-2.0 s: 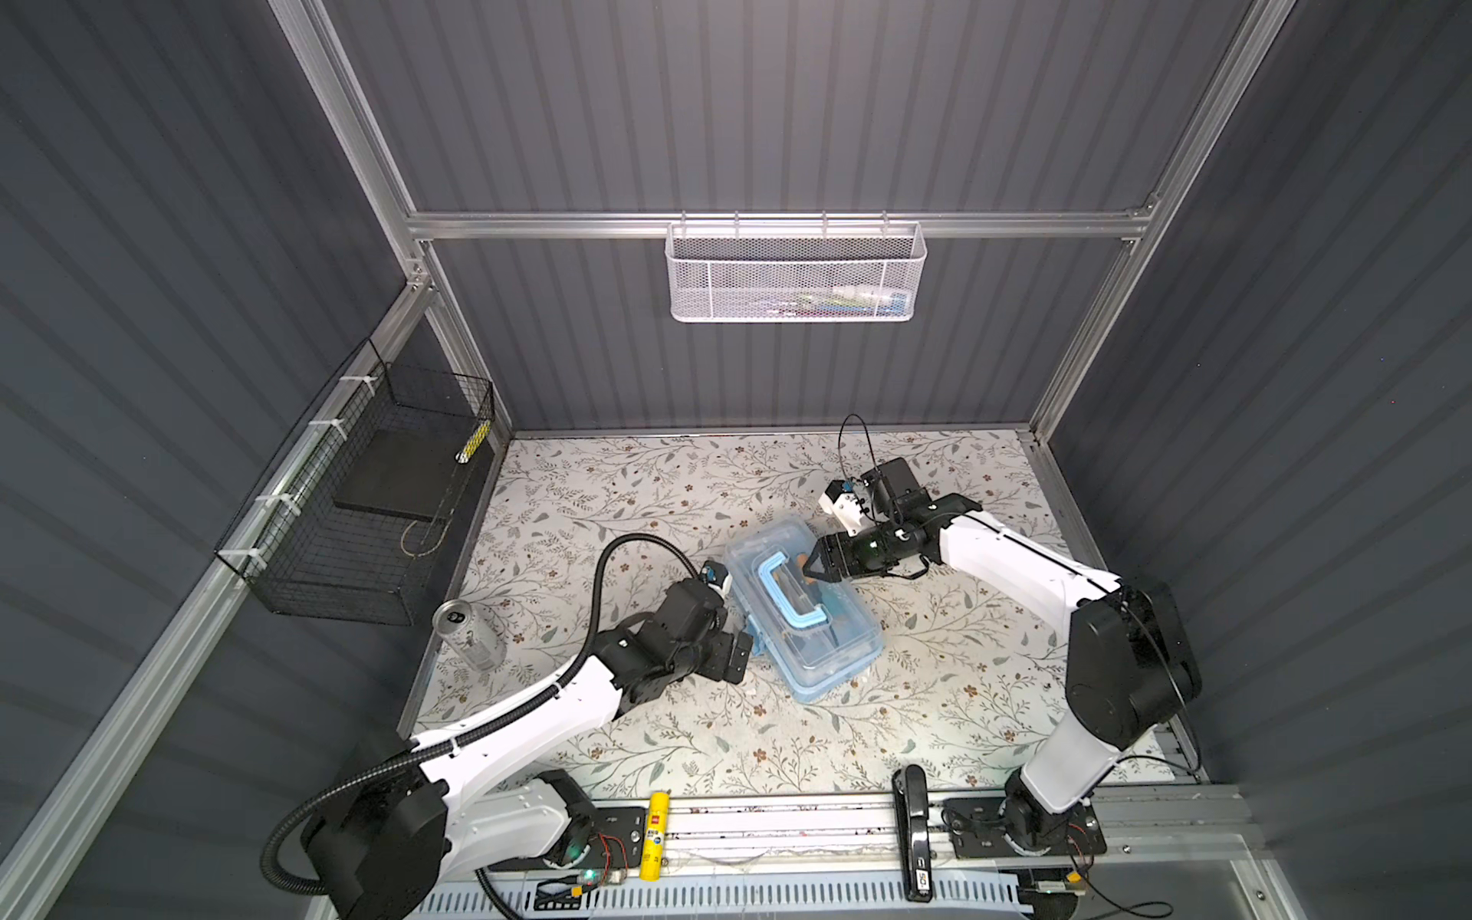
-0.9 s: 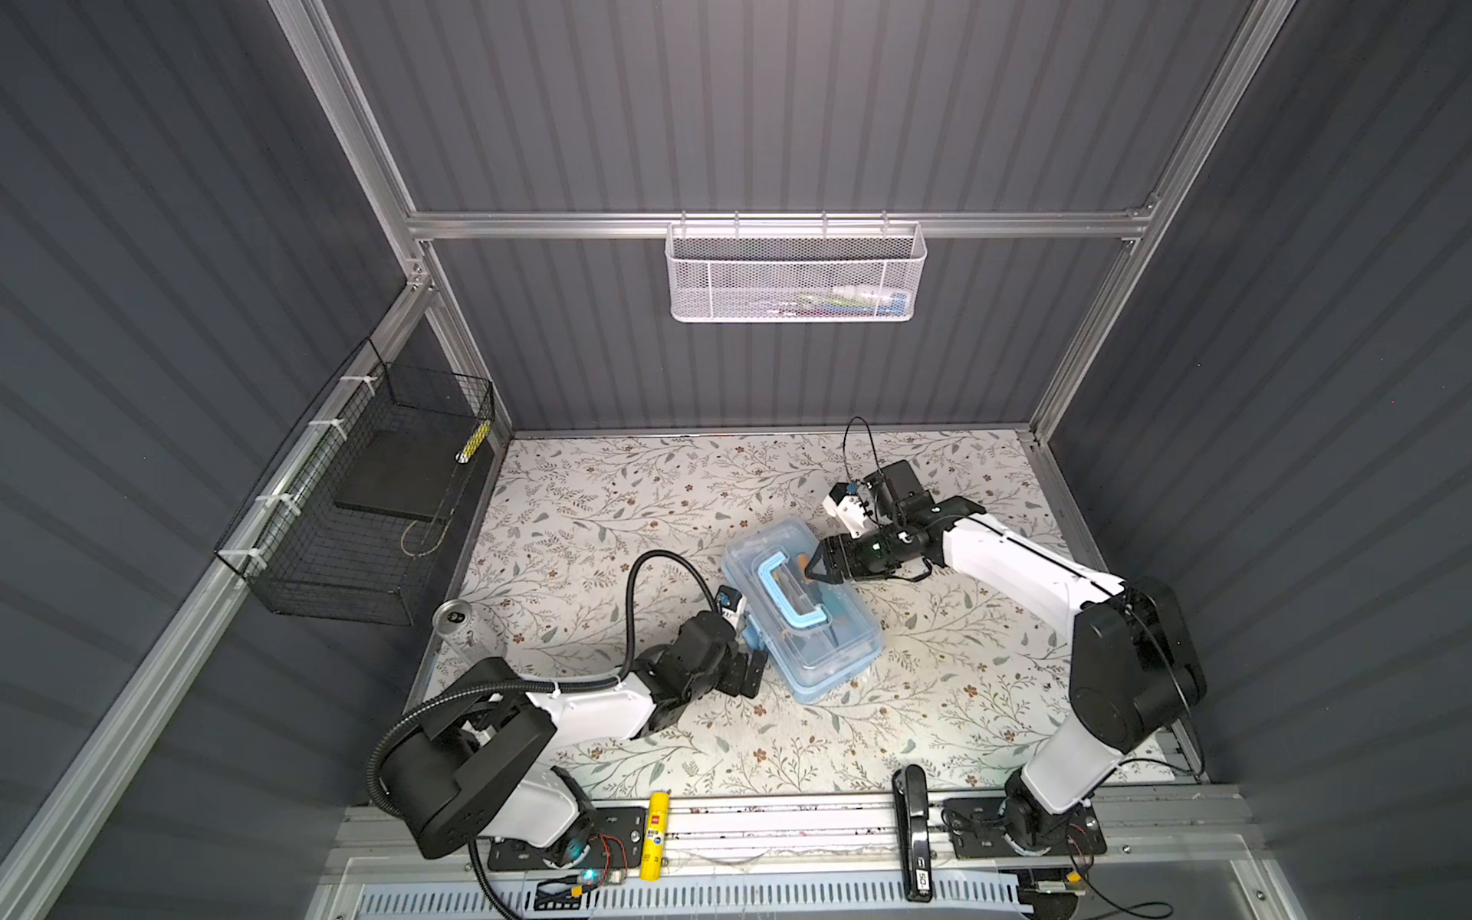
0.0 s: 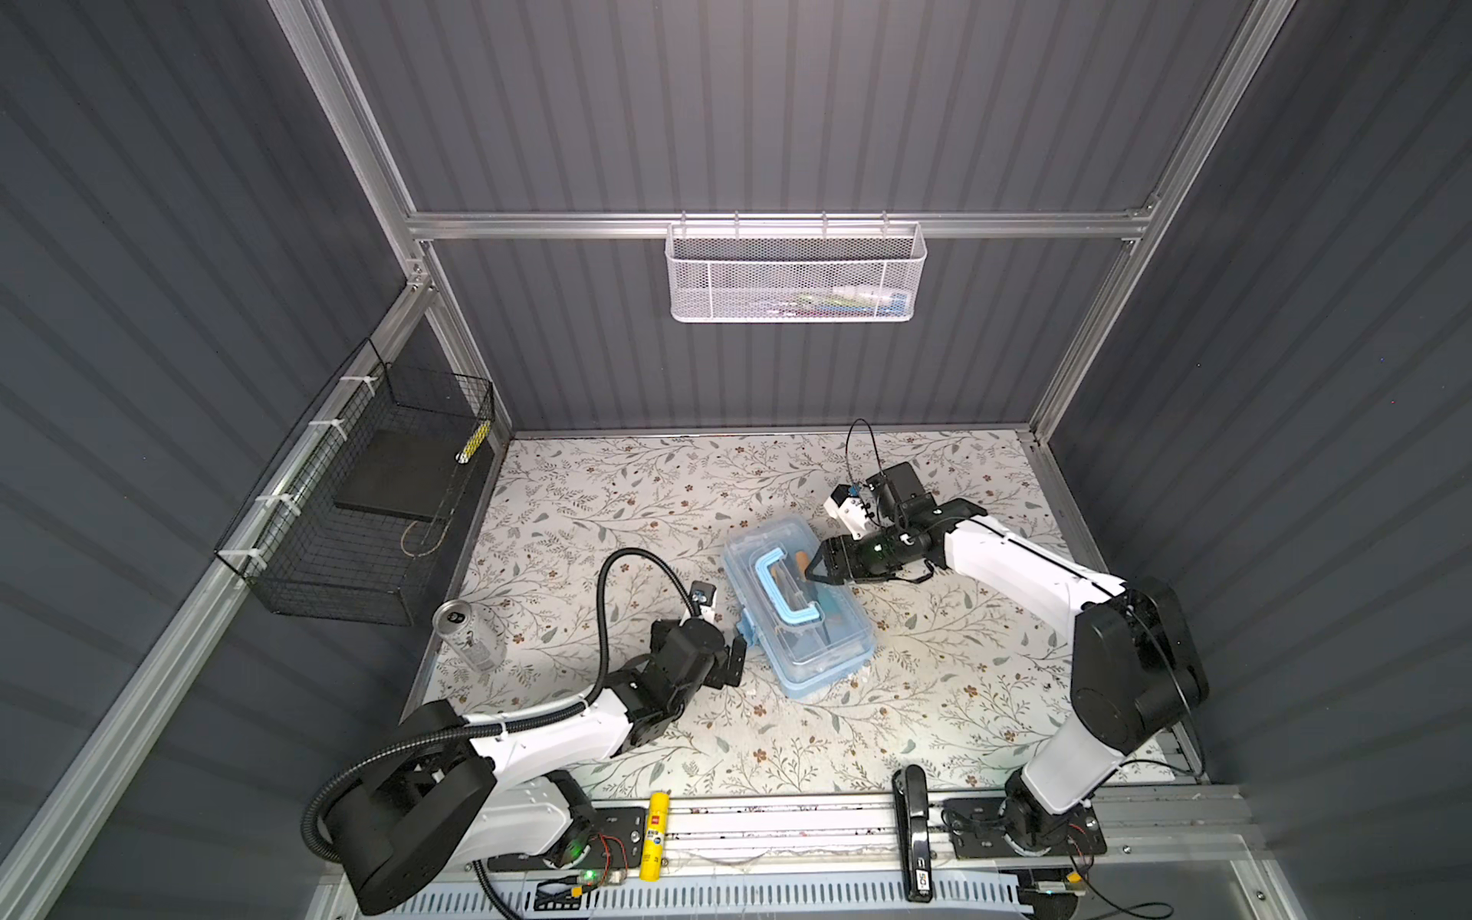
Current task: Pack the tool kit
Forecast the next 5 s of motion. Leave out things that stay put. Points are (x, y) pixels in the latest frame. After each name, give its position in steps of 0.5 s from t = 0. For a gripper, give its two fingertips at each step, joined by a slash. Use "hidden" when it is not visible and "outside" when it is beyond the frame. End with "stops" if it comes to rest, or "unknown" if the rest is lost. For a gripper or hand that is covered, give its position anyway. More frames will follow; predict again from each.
left gripper: (743, 637)/(736, 683) (757, 658)/(747, 699) (752, 642)/(745, 685) (746, 628)/(742, 672) (739, 620)/(736, 663) (741, 612)/(738, 648) (743, 605)/(741, 632) stops

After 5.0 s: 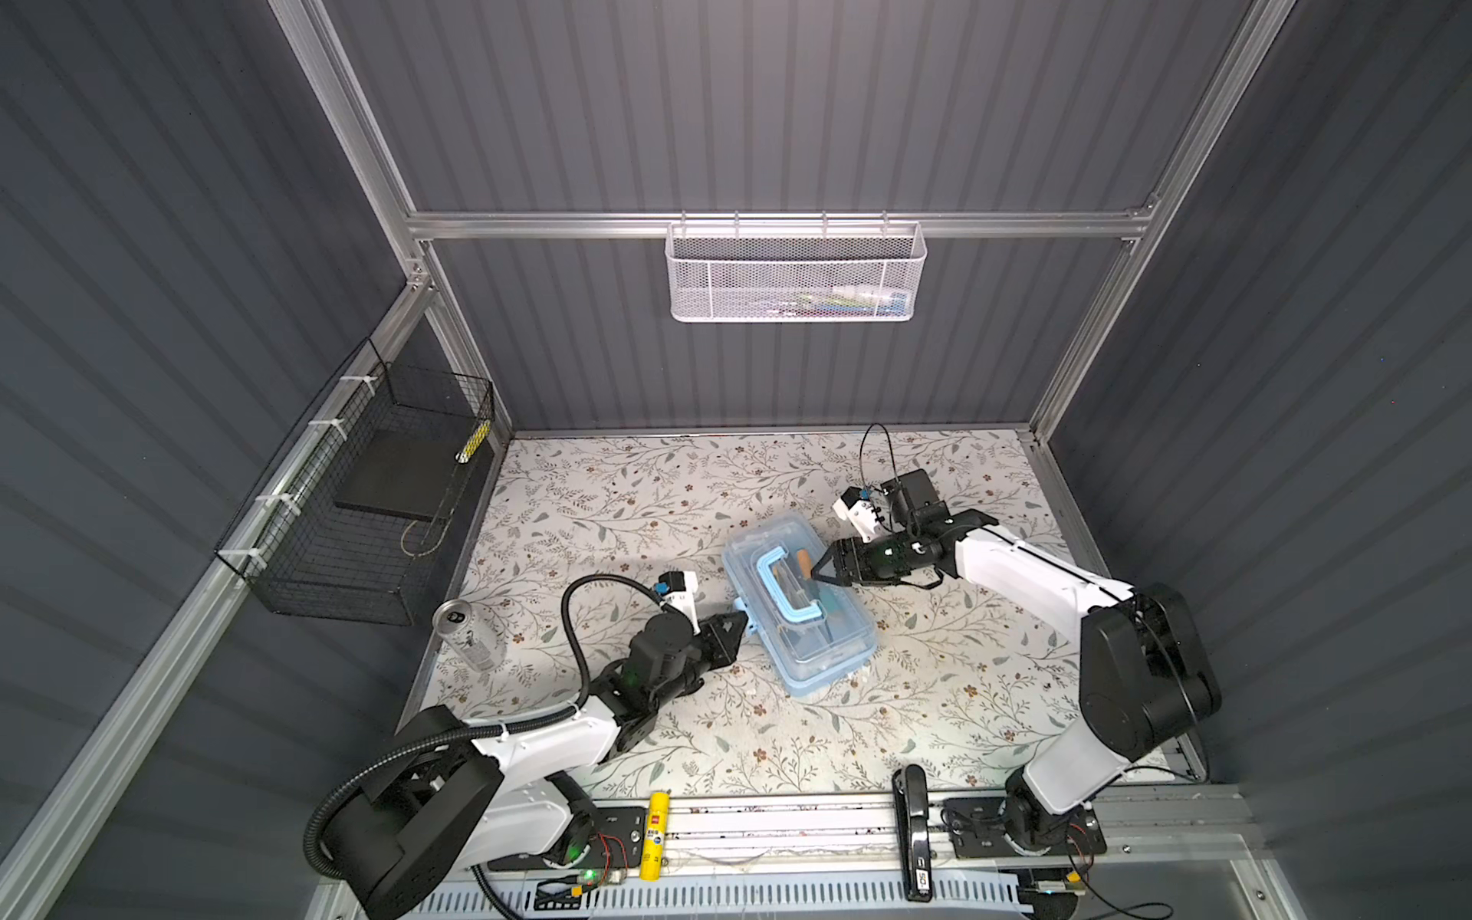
left gripper: (745, 612)/(743, 628) (750, 612)/(747, 629) (757, 609)/(752, 628) (748, 603)/(744, 630) (730, 602)/(730, 638) (736, 612)/(736, 652) (740, 616)/(742, 658) (742, 613)/(745, 654) (747, 614)/(747, 653) (711, 575)/(715, 613) (665, 525)/(675, 562)
right gripper: (810, 573)/(819, 582) (810, 573)/(819, 582) (810, 573)/(819, 582) (810, 573)/(819, 582) (810, 572)/(819, 582) (811, 571)/(819, 582) (812, 570)/(819, 582) (812, 570)/(819, 582) (812, 570)/(819, 582) (860, 548)/(870, 565) (920, 521)/(935, 545)

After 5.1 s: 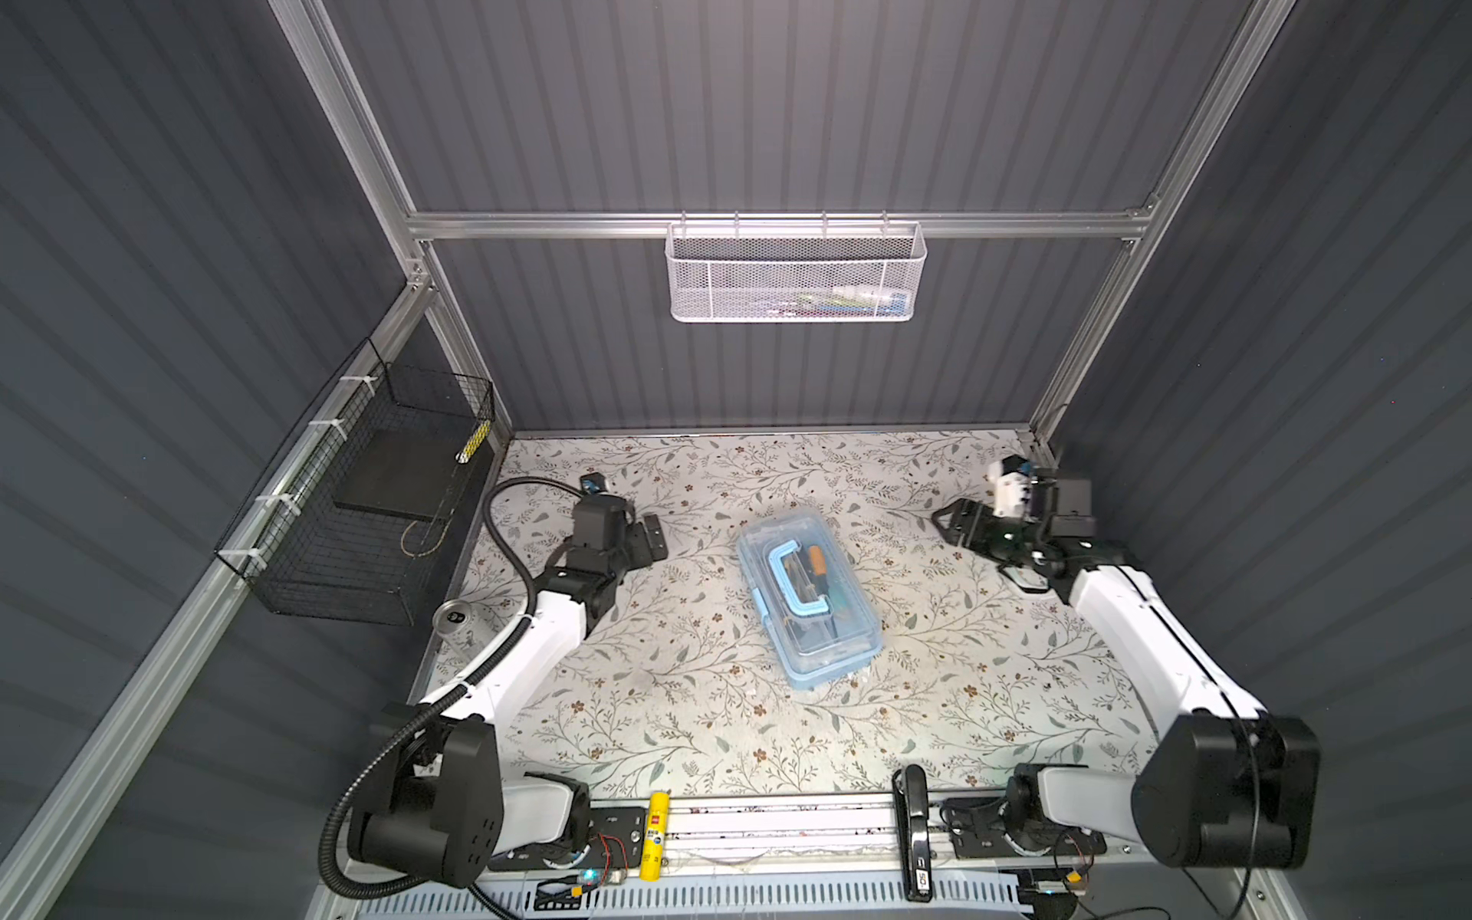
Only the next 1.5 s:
left gripper: (655, 515)/(667, 552) (600, 561)/(613, 596) (604, 562)/(614, 596) (611, 546)/(620, 582)
right gripper: (931, 515)/(948, 540) (989, 545)/(983, 578) (953, 565)/(948, 600) (947, 552)/(942, 590)

